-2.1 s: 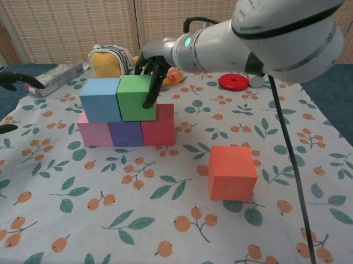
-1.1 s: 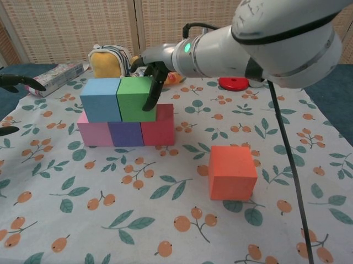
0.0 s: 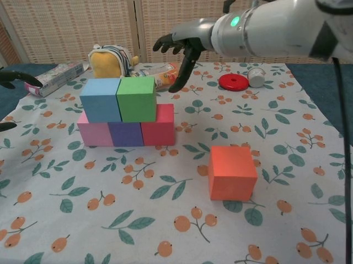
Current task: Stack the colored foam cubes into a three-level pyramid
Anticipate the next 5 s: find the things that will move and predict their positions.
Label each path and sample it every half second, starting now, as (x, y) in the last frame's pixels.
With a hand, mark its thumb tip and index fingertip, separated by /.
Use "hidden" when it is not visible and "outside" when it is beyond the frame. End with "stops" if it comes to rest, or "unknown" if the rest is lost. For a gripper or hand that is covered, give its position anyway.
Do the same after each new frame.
orange foam cube: (232, 173) (232, 173) (232, 173) (232, 173) (232, 173) (232, 173) (232, 173) (232, 166) (200, 84) (151, 57) (121, 57)
left robot hand: (16, 125)/(42, 86) (15, 123)/(40, 84) (15, 117)/(37, 77) outside outside outside outside outside outside outside outside
right robot hand: (170, 91)/(154, 50) (242, 98)/(216, 49) (285, 170)/(240, 108) (271, 181)/(229, 120) (256, 189)/(217, 129) (244, 190)/(207, 135) (242, 193)/(208, 150) (240, 184)/(213, 140) (211, 100)/(180, 54) (159, 69)/(131, 29) (130, 67)/(106, 33)

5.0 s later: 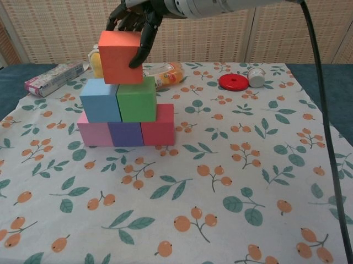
orange foam cube: (121, 57) (110, 67) stops
left robot hand: outside outside outside outside outside outside outside (0, 141)/(7, 102) (17, 143)/(40, 107) (38, 141)/(65, 103) (49, 143)/(77, 105)
right robot hand: (130, 67)/(106, 33) (118, 75)/(95, 44) (117, 77)/(94, 46) (117, 77)/(96, 47) (117, 78)/(94, 44) (118, 78)/(92, 41) (127, 76)/(101, 38) (162, 63)/(139, 23) (185, 82)/(166, 43) (168, 95)/(154, 57) (158, 98)/(145, 59)

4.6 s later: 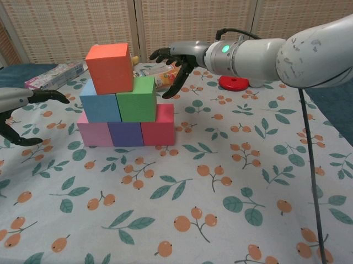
left robot hand: (42, 140)/(69, 102) (51, 143)/(79, 106) (55, 144)/(82, 107) (55, 145)/(82, 107) (59, 145)/(85, 107) (60, 145)/(86, 107) (50, 145)/(77, 108) (42, 159)/(70, 122) (46, 167)/(74, 131) (53, 168)/(80, 132) (58, 168)/(82, 131)
right robot hand: (163, 97)/(150, 59) (156, 98)/(144, 59) (155, 99)/(143, 61) (157, 100)/(144, 61) (155, 100)/(142, 62) (154, 101)/(141, 62) (164, 99)/(150, 60) (176, 107)/(162, 69) (178, 117)/(163, 80) (173, 122)/(158, 85) (172, 123)/(156, 86)

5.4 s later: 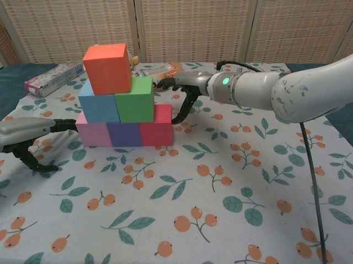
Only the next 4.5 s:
left robot hand: (58, 168)/(82, 131) (55, 164)/(79, 131) (55, 162)/(78, 131) (52, 160)/(77, 129) (43, 136)/(70, 104) (56, 137)/(79, 104) (62, 137)/(84, 104) (64, 136)/(85, 104) (58, 135)/(81, 103) (0, 116)/(19, 78)
right robot hand: (172, 123)/(157, 87) (172, 122)/(157, 86) (172, 122)/(157, 86) (174, 123)/(159, 85) (173, 98)/(161, 58) (158, 97)/(146, 57) (152, 98)/(140, 59) (152, 99)/(140, 61) (157, 98)/(145, 58) (215, 79)/(197, 33)

